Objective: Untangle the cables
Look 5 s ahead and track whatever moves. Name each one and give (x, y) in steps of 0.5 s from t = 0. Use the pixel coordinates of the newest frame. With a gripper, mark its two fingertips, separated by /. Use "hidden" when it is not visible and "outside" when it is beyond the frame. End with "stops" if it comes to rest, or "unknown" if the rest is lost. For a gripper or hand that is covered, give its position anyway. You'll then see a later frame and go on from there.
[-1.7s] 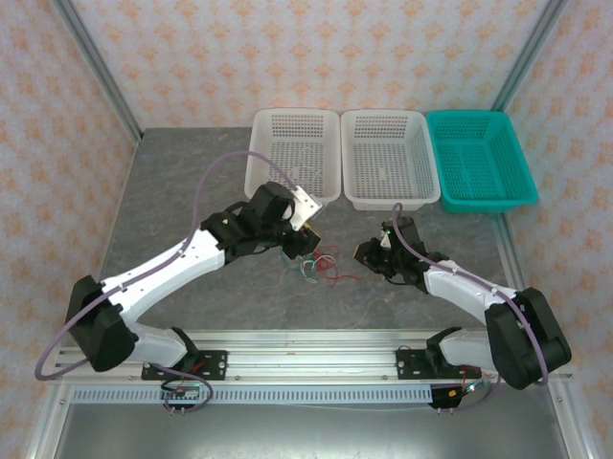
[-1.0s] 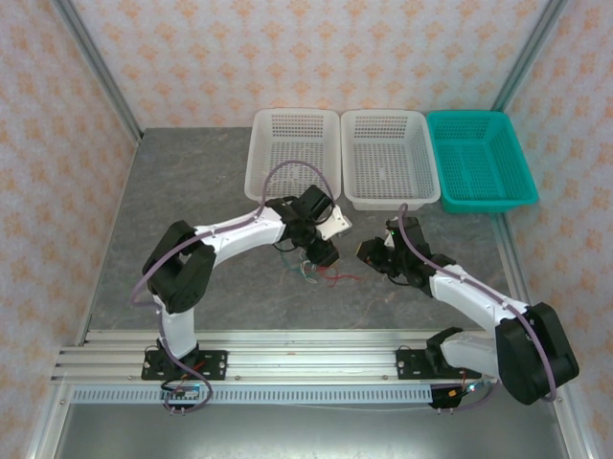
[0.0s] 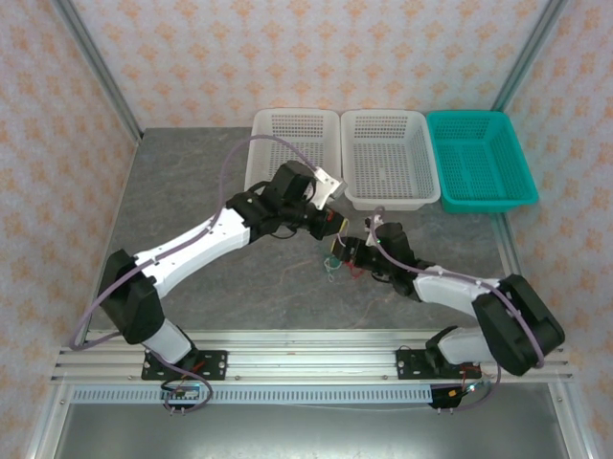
white cable: (333, 255) (311, 238) (289, 220) (275, 217) (267, 225) (260, 217) (250, 210) (240, 210) (238, 212) (249, 216) (260, 219)
wavy green cable: (331, 260) (331, 252) (330, 244) (329, 256) (324, 267) (333, 264) (347, 257) (361, 252) (369, 249) stops
coiled green cable: (335, 261) (338, 258) (340, 255) (348, 257) (345, 263) (354, 263) (366, 262) (375, 262) (380, 263) hidden hidden
short red cable: (356, 268) (359, 269) (361, 271) (369, 269) (364, 266) (368, 267) (379, 271) (389, 275) (396, 278) stops
long thin red cable: (351, 265) (350, 266) (349, 268) (355, 265) (353, 270) (361, 271) (373, 269) (382, 268) (388, 267) stops
robot's left gripper: (344, 222)/(344, 222) (295, 180)/(295, 180) (232, 172)/(232, 172) (185, 179)/(185, 179) (190, 181)/(190, 181) (176, 181)/(176, 181) (124, 183)/(124, 183) (183, 182)/(183, 182) (228, 159)/(228, 159) (250, 166)/(250, 166) (241, 165)/(241, 165)
robot's right gripper: (334, 244)/(349, 249) (341, 240)/(350, 244) (344, 242)/(357, 248) (362, 244)/(377, 253) (344, 242)/(362, 248) (342, 259)/(353, 260) (389, 254)/(403, 263) (374, 212)/(399, 226) (323, 212)/(342, 207) (257, 243)/(272, 229) (239, 245)/(239, 245)

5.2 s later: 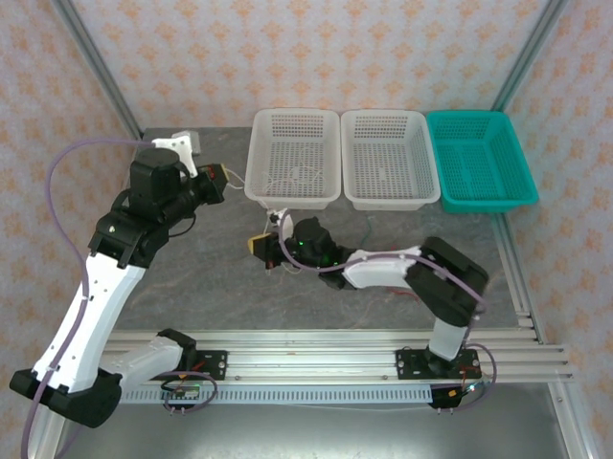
white cable: (264, 221) (287, 169) (284, 124) (293, 172) stops
wavy green cable: (369, 249) (369, 249) (369, 249) (369, 249) (369, 249) (367, 249) (366, 249) (338, 266) (319, 275) (314, 276) (304, 266)
coiled green cable: hidden (380, 263) (380, 263) (380, 263) (380, 263) (377, 262) (374, 260) (346, 272) (329, 275) (326, 275) (338, 269)
short red cable: (396, 278) (396, 278) (396, 278) (396, 278) (396, 278) (392, 277) (389, 275) (364, 277) (348, 283) (344, 283) (353, 277)
long thin red cable: (388, 267) (388, 267) (388, 267) (388, 267) (388, 267) (384, 266) (380, 265) (352, 275) (334, 283) (331, 285) (341, 275)
robot's left gripper: (222, 169)/(222, 169) (208, 203)/(225, 199) (204, 198)/(225, 200) (207, 200)/(229, 204) (226, 199)/(246, 202) (317, 231)/(336, 235) (334, 230)/(355, 233) (316, 233)/(339, 233) (287, 248)/(309, 242) (299, 247)/(305, 245) (272, 234)/(272, 234)
robot's right gripper: (249, 242)/(250, 242) (275, 165)/(275, 164) (273, 113)/(274, 113) (268, 156)/(292, 156) (290, 144)/(319, 142) (383, 226)/(415, 234) (374, 260)/(391, 265) (351, 269)/(354, 270) (332, 285)/(334, 285) (328, 287)/(330, 287) (334, 271)/(341, 272)

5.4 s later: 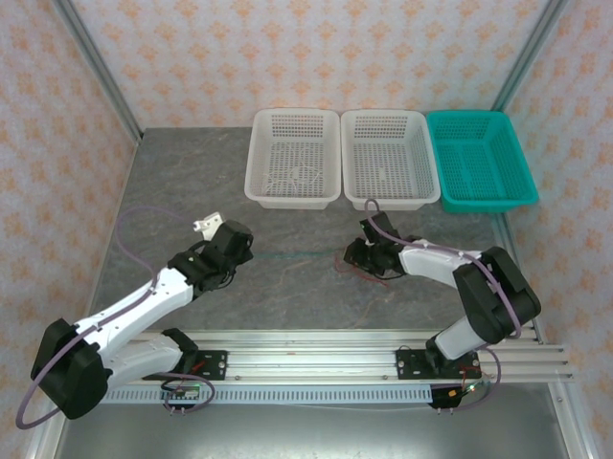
wavy green cable: (295, 254) (262, 270) (282, 276) (295, 193) (304, 164) (312, 171) (319, 177) (321, 179) (321, 179) (321, 178) (306, 165)
coiled green cable: (351, 258) hidden (386, 262) stops
short red cable: (367, 271) (396, 281) stops
long thin red cable: (351, 264) (385, 270) stops
robot's left gripper: (234, 244)/(234, 244) (204, 245)/(204, 245) (227, 231)/(227, 231) (233, 119)/(233, 119) (277, 98)/(277, 98) (276, 129)/(284, 130) (258, 106)/(285, 106) (259, 175)/(285, 181) (250, 196)/(276, 202) stops
robot's right gripper: (351, 258)/(359, 262) (380, 261)/(396, 271) (380, 223)/(408, 240) (381, 212)/(408, 228) (391, 215)/(418, 232) (389, 218)/(416, 235) (374, 216)/(402, 230) (354, 189)/(372, 189) (361, 184)/(370, 186) (362, 189)/(362, 189) (351, 163)/(352, 163)

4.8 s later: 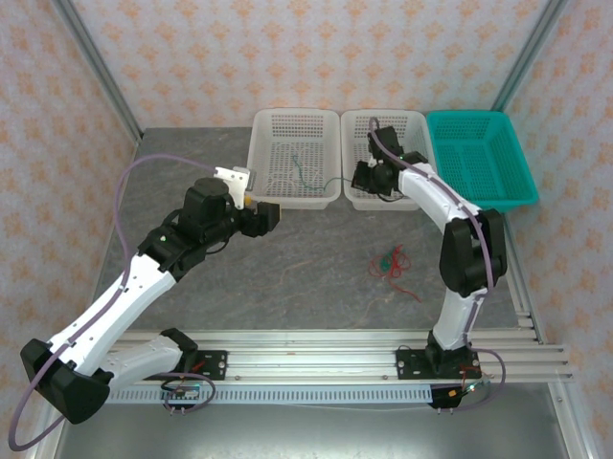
wavy green cable: (320, 176) (285, 149) (287, 163) (289, 165) (291, 168) stops
coiled green cable: (386, 262) (386, 262) (386, 262) (386, 262) (386, 262) (372, 264) (337, 269) (303, 273) stops
short red cable: (397, 279) (397, 279) (397, 279) (397, 279) (397, 279) (384, 278) (350, 275) (316, 273) stops
long thin red cable: (388, 267) (388, 267) (388, 267) (388, 267) (388, 267) (374, 268) (340, 271) (306, 273) stops
robot's left gripper: (250, 199)/(276, 206) (250, 200)/(276, 206) (248, 202)/(274, 207) (253, 201)/(279, 205) (342, 243)/(363, 250) (345, 241)/(367, 248) (308, 227)/(332, 230) (265, 249)/(285, 246) (281, 263)/(284, 262) (290, 262)/(297, 260) (292, 259)/(300, 256)
robot's right gripper: (360, 184)/(360, 184) (330, 152)/(330, 152) (320, 167)/(324, 167) (321, 163)/(339, 163) (406, 236)/(424, 246) (382, 260)/(399, 269) (360, 261)/(361, 261) (313, 279)/(313, 279) stops

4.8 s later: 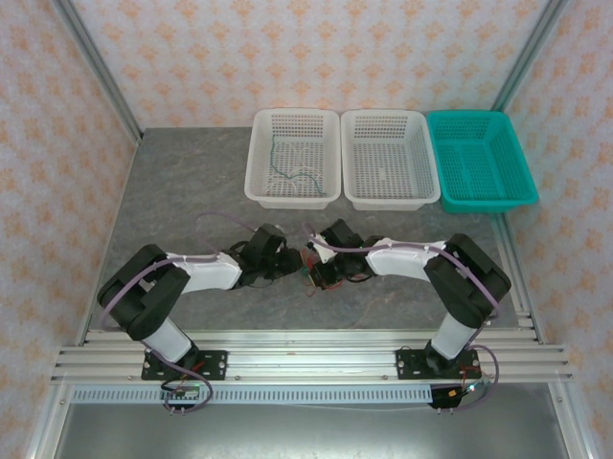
coiled green cable: (306, 271) (306, 271) (306, 271) (318, 263) (339, 249) (320, 268) (314, 266) (312, 263) (303, 264) (287, 259) (291, 264)
short red cable: (319, 273) (319, 273) (319, 273) (333, 269) (356, 264) (341, 277) (336, 274) (334, 273) (329, 279) stops
long thin red cable: (310, 272) (310, 272) (310, 272) (321, 263) (338, 249) (318, 267) (313, 264) (311, 262) (304, 266) (287, 262) (291, 264)
robot's left gripper: (293, 264)/(300, 261) (293, 252)/(301, 249) (296, 261)/(301, 259) (294, 254)/(294, 254) (253, 246)/(253, 246) (277, 246)/(283, 244) (292, 253)/(301, 252) (309, 244)/(309, 244) (297, 244)/(297, 244) (283, 239)/(283, 239) (288, 242)/(289, 242)
robot's right gripper: (314, 279)/(315, 278) (314, 279)/(314, 278) (314, 279)/(314, 278) (316, 272)/(316, 272) (348, 257)/(348, 257) (330, 277)/(331, 277) (324, 275)/(324, 275) (319, 271)/(322, 271) (332, 277)/(333, 277) (311, 248)/(324, 248) (296, 240)/(306, 254)

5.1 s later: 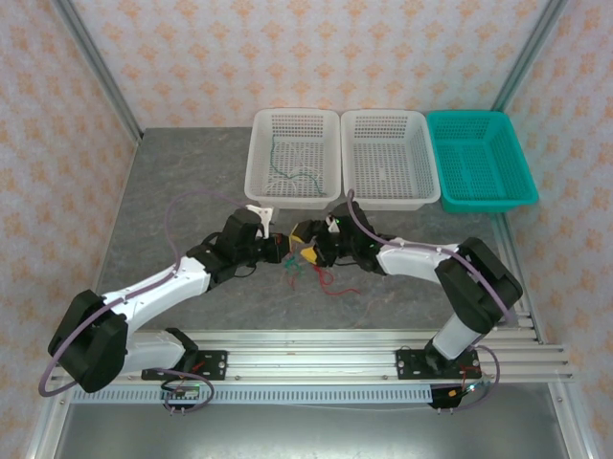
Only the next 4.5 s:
coiled green cable: (292, 265) (284, 261) (274, 258) (265, 257) (276, 258) (293, 258) (302, 257) (300, 253) (301, 243) (299, 241)
long thin red cable: (292, 264) (305, 251) (322, 248) (358, 261) (381, 270) (378, 272) (384, 276) (398, 286) stops
robot's left gripper: (289, 242)/(289, 242) (286, 241)/(287, 241) (258, 241)/(259, 241) (256, 238)/(256, 238) (266, 237)/(266, 237) (298, 238)/(298, 238) (301, 236)/(301, 236) (294, 234)/(307, 236) (283, 236)/(292, 241) (296, 248)/(302, 251)
robot's right gripper: (292, 236)/(302, 251) (294, 243)/(295, 243) (360, 233)/(360, 234) (401, 253)/(401, 253) (366, 252)/(372, 257) (328, 226)/(344, 232) (307, 244)/(310, 245) (309, 243)/(309, 243) (314, 236)/(314, 236) (309, 235)/(309, 235)

